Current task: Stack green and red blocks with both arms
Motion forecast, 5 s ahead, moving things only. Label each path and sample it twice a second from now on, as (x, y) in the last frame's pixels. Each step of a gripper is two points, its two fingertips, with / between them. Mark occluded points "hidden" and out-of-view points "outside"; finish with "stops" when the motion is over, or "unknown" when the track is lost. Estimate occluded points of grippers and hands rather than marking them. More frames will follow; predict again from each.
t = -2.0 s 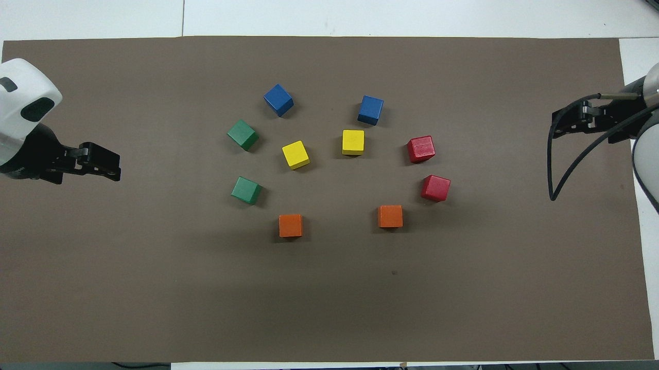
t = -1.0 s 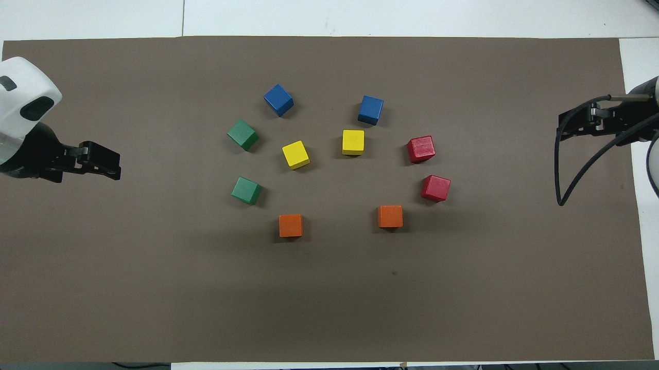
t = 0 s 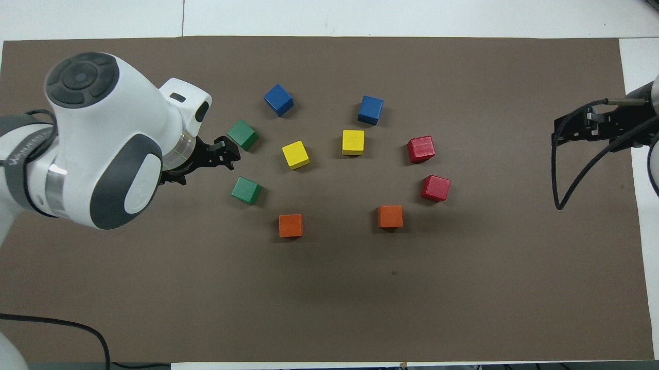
green block: (246, 190) (246, 190) (246, 190) (246, 190) (246, 190) (246, 190) (246, 190) (246, 190) (246, 190) (245, 190) (226, 189)
robot's left gripper: (227, 164)/(184, 178) (235, 168)/(200, 192) (241, 158)/(213, 187) (247, 161)/(222, 190) (263, 171)/(236, 198) (255, 170)/(228, 195) (257, 172)/(230, 197) (258, 174)/(231, 198) (256, 172)/(229, 197) (257, 176)/(234, 196) (239, 177)/(221, 189)
robot's right gripper: (610, 145)/(556, 140) (574, 139)/(523, 136) (506, 147)/(463, 143) (483, 156)/(444, 146) (477, 164)/(439, 153) (467, 179)/(428, 169) (463, 185)/(426, 176) (462, 190)/(425, 181) (460, 191)/(424, 182) (457, 192)/(422, 183) (452, 192)/(424, 185)

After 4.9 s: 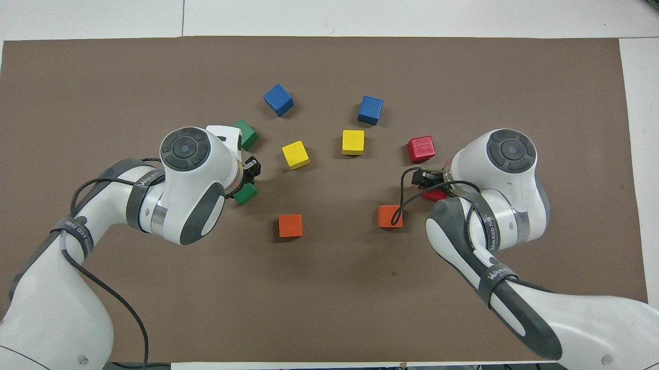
green block: (243, 191) (183, 185) (136, 177) (121, 166) (127, 159) (134, 158) stops
red block: (436, 188) (444, 178) (493, 165) (529, 163) (524, 168) (521, 169) (521, 168) (522, 166) hidden hidden (522, 166)
robot's left gripper: (247, 179)/(231, 191) (204, 176)/(182, 185) (146, 171)/(122, 173) (125, 160)/(102, 158) (137, 153)/(116, 152) (143, 151)/(123, 153) (144, 152)/(123, 152) (147, 152)/(126, 152) (148, 154)/(128, 154) (153, 150)/(117, 150) (136, 127)/(97, 134)
robot's right gripper: (456, 192)/(422, 184) (448, 190)/(428, 185) (512, 157)/(489, 158) (546, 163)/(525, 164) (534, 165)/(513, 166) (530, 166)/(510, 167) (540, 163)/(505, 165) (554, 131)/(513, 132) (476, 111)/(433, 117) (453, 109)/(413, 115) (443, 124)/(405, 129)

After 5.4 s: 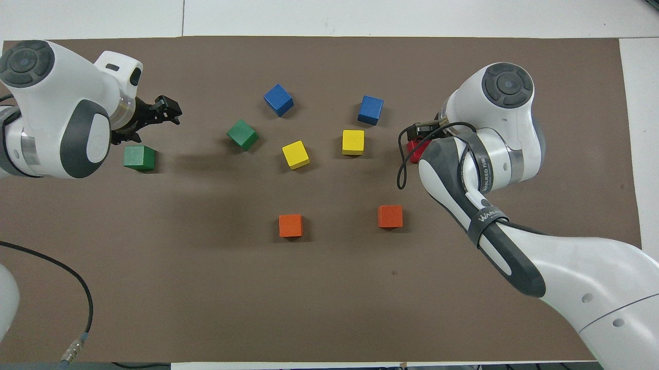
green block: (243, 135) (243, 135) (243, 135) (243, 135) (243, 135) (243, 135) (243, 135) (242, 137) (185, 136) (142, 139) (124, 141)
red block: (420, 149) (420, 149) (420, 149) (420, 149) (432, 136) (477, 114) (517, 115) (534, 136) (534, 145) (536, 149) (537, 156)
robot's left gripper: (172, 119)/(137, 136) (218, 116)/(186, 138) (245, 113)/(216, 136) (245, 112)/(217, 135) (249, 112)/(221, 135) (251, 118)/(224, 140) (252, 118)/(225, 141) (246, 125)/(231, 138) (198, 126)/(177, 135) (158, 134)/(135, 136) (137, 136)/(114, 135)
robot's right gripper: (454, 133)/(417, 137) (443, 140)/(407, 144) (440, 148)/(405, 153) (439, 150)/(405, 155) (436, 145)/(415, 146) (489, 112)/(465, 115) (555, 111)/(532, 117) (543, 140)/(521, 145) (543, 152)/(521, 154) (545, 153)/(522, 154) (545, 162)/(523, 163)

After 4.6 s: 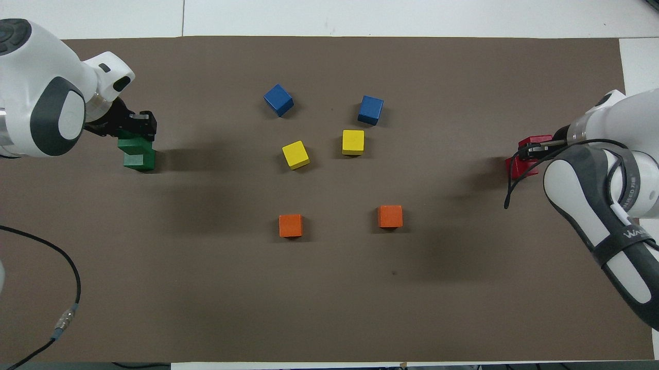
green block: (134, 141) (119, 141) (117, 145) (118, 149) (121, 150) (123, 152) stops
robot's left gripper: (148, 135)/(126, 136) (134, 136)/(112, 135) (129, 141)/(107, 138) (134, 143)/(112, 141) (136, 143)/(114, 142) (137, 146)/(116, 145) (139, 147)/(118, 147) (142, 148)/(116, 147) (145, 147)/(108, 146) (126, 148)/(85, 147) (95, 165)/(46, 163)
robot's right gripper: (545, 155)/(522, 156) (545, 163)/(523, 164) (546, 165)/(523, 166) (547, 165)/(524, 166) (544, 164)/(521, 165) (541, 163)/(519, 164) (540, 164)/(518, 165) (541, 166)/(519, 167) stops

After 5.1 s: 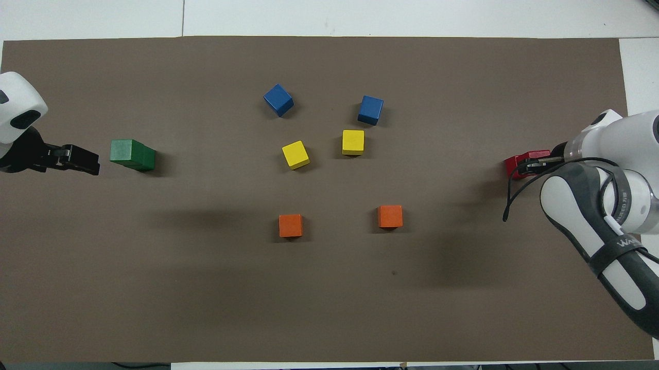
robot's left gripper: (92, 168)/(42, 166) (109, 175)/(59, 171) (102, 182)/(51, 177) (104, 183)/(53, 178) (111, 181)/(60, 179) (113, 180)/(62, 177) (104, 175)/(50, 173) (102, 171)/(48, 169) (102, 158)/(48, 156) (113, 152)/(60, 150) (119, 153)/(66, 149)
robot's right gripper: (543, 168)/(521, 169) (542, 168)/(520, 169) (551, 167)/(515, 169) (555, 161)/(517, 162) (569, 132)/(527, 132) (598, 141)/(548, 143) (630, 163)/(573, 165) (639, 159)/(582, 160) (640, 157)/(582, 158) stops

